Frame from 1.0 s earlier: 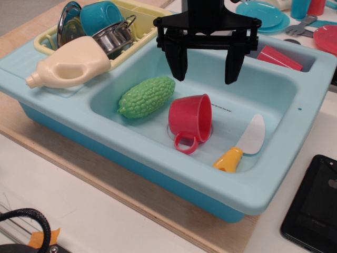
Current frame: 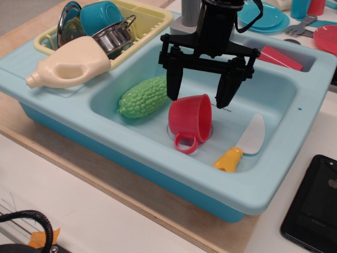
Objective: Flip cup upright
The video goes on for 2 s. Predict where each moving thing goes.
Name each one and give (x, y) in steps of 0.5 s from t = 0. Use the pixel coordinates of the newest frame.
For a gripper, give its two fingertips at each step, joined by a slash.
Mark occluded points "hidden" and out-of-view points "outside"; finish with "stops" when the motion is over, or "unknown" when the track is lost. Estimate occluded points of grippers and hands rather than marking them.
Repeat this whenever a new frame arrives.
red cup with handle: (191, 121) (191, 121) (191, 121) (201, 118) (209, 118)
black robot gripper: (173, 100)/(220, 108) (172, 107)/(218, 113) (167, 114)/(209, 118) (176, 118)/(198, 117) (182, 122)/(193, 119)

